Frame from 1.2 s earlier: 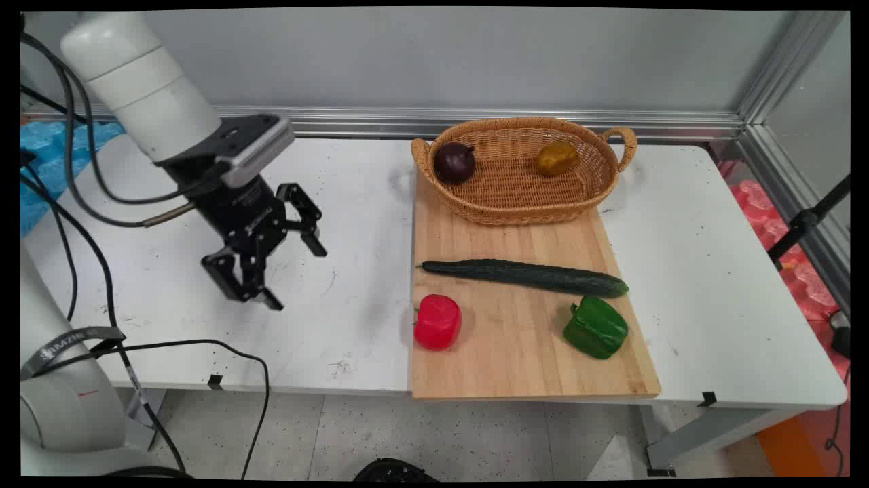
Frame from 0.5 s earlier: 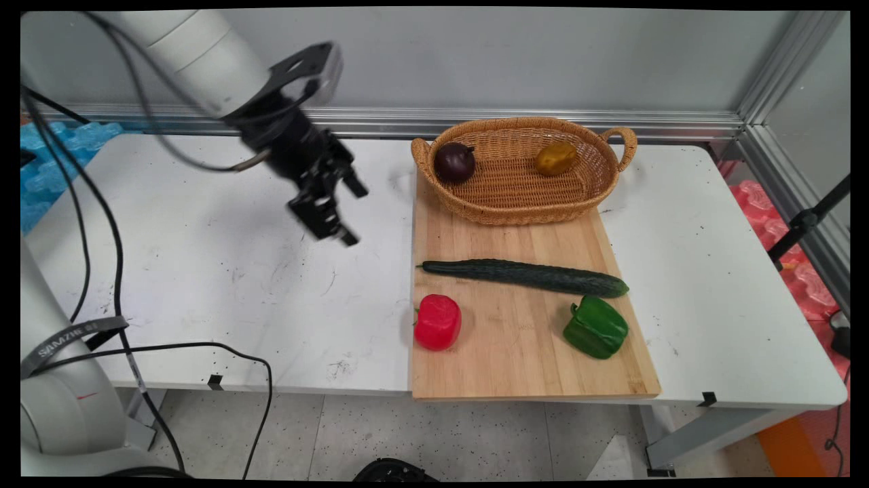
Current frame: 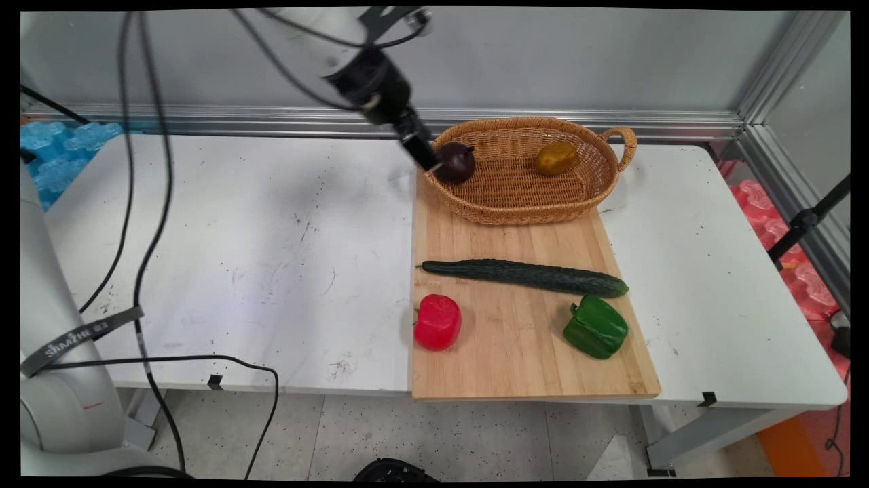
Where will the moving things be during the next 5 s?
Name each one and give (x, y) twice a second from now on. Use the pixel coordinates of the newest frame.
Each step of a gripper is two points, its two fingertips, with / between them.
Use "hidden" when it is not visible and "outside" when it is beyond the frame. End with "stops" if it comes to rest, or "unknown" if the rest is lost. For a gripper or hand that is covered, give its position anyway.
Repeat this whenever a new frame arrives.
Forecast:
yellow potato: (555, 159) (555, 159) (555, 159) (555, 159) (555, 158) (555, 153) (554, 135) (546, 117) (528, 147) (507, 202) (498, 253)
black two-finger gripper: (437, 168)/(430, 140) (494, 156)/(488, 138) (543, 151)/(539, 138) (564, 164)/(557, 147) (570, 170)/(561, 152) (567, 162)/(560, 148) (564, 144)/(557, 130) (553, 131)/(549, 114) (526, 165)/(529, 139) (499, 221)/(509, 191) (488, 271)/(505, 241)

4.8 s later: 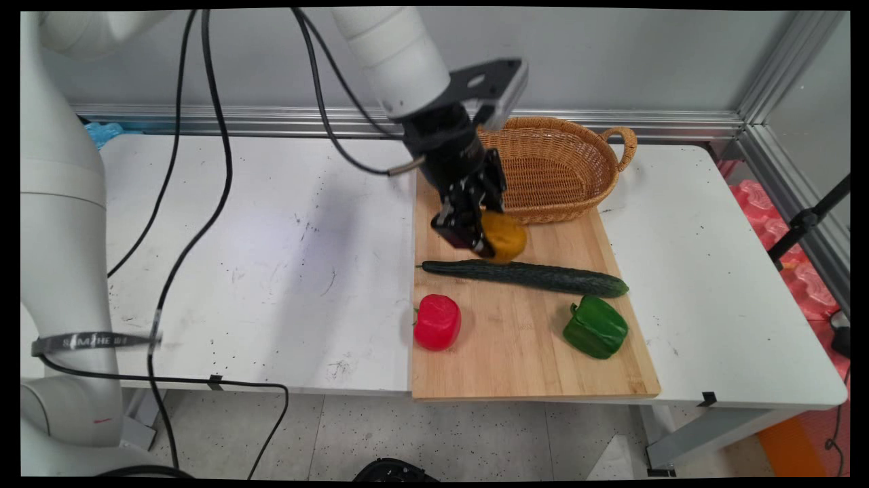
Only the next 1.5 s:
yellow potato: (498, 236) (502, 278) (519, 313) (523, 327)
black two-finger gripper: (487, 253)/(504, 224) (493, 297)/(511, 266) (507, 332)/(527, 303) (511, 346)/(531, 317)

